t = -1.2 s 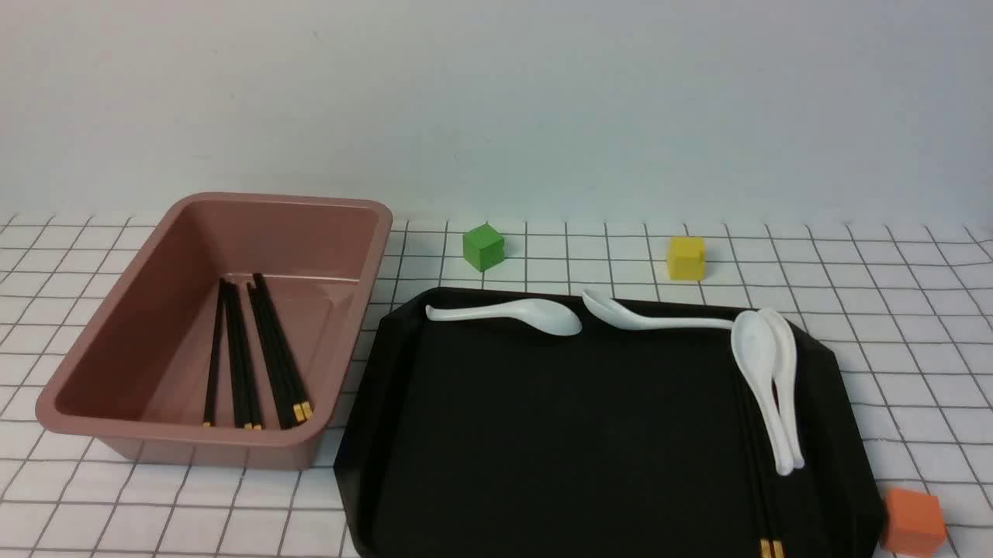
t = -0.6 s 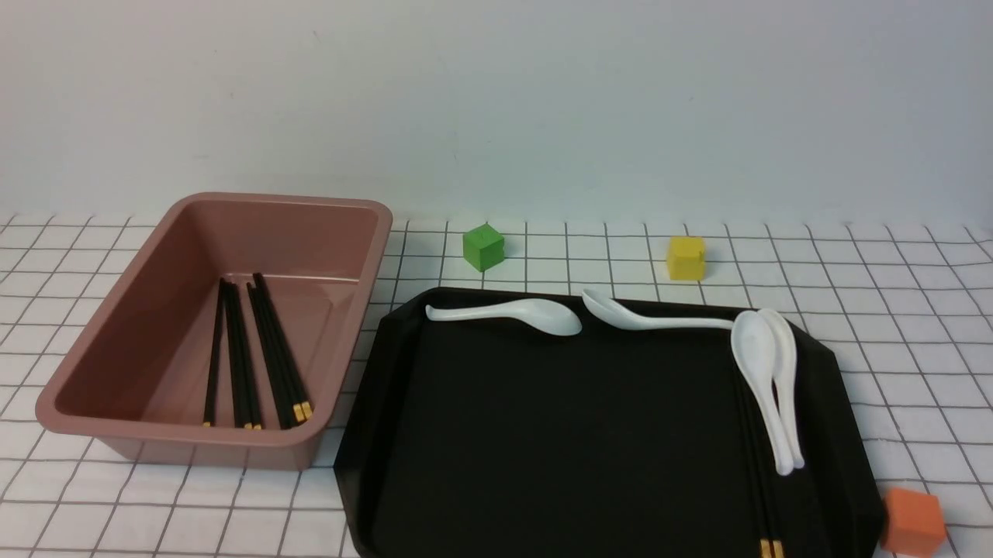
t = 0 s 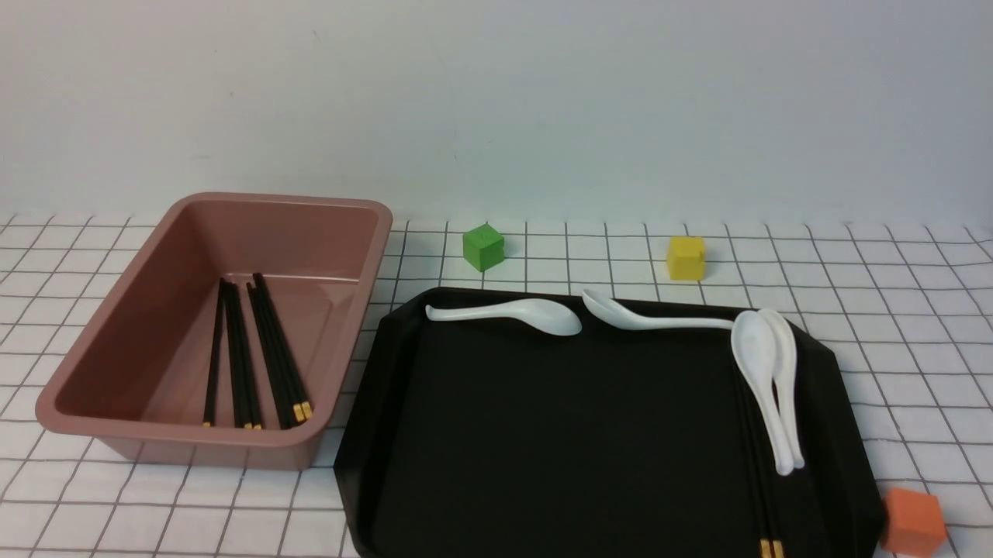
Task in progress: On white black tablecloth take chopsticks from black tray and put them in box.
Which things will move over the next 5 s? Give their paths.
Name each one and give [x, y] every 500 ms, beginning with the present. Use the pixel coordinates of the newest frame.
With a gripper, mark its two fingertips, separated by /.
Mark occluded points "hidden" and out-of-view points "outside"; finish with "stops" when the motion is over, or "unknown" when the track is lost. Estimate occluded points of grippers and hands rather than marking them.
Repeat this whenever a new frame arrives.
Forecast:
black chopsticks with gold tips: [756, 443] [756, 443] [756, 443] [756, 443] [756, 443] [756, 443] [756, 443] [758, 441] [762, 415] [587, 347] [292, 260]
robot's right gripper: outside outside outside outside [912, 555]/[914, 555] [807, 512]/[810, 513] [747, 527]/[796, 529] [763, 542]/[785, 542] [773, 531]/[794, 531] [655, 427]/[675, 430] [248, 293]/[267, 288]

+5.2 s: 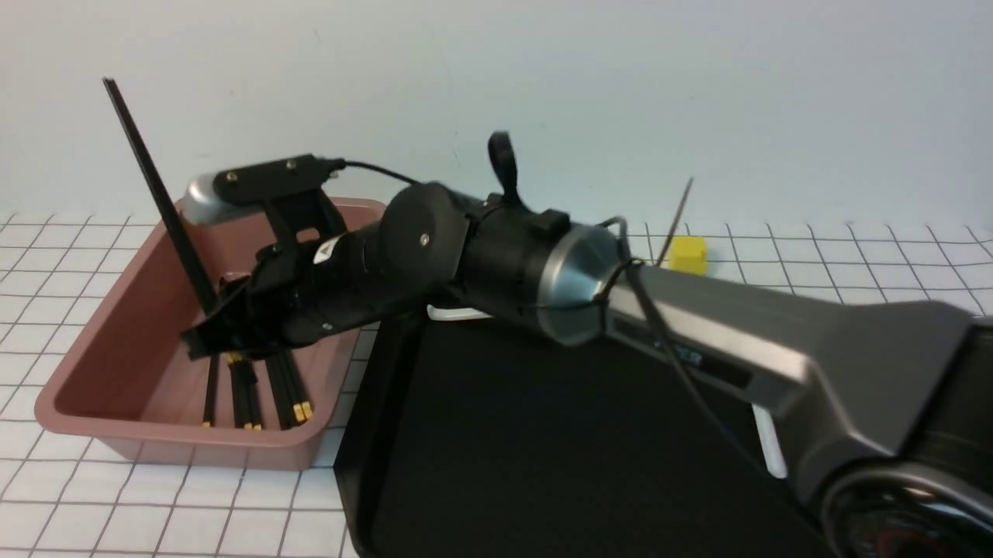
black chopsticks with gold tips: [174, 225] [259, 353] stops
robot's right gripper: [214, 329]/[234, 321] [255, 284]/[275, 276] [627, 31]/[628, 31] outside [888, 457]/[890, 455] [871, 535]/[875, 531] [887, 547]/[893, 541] outside outside stops

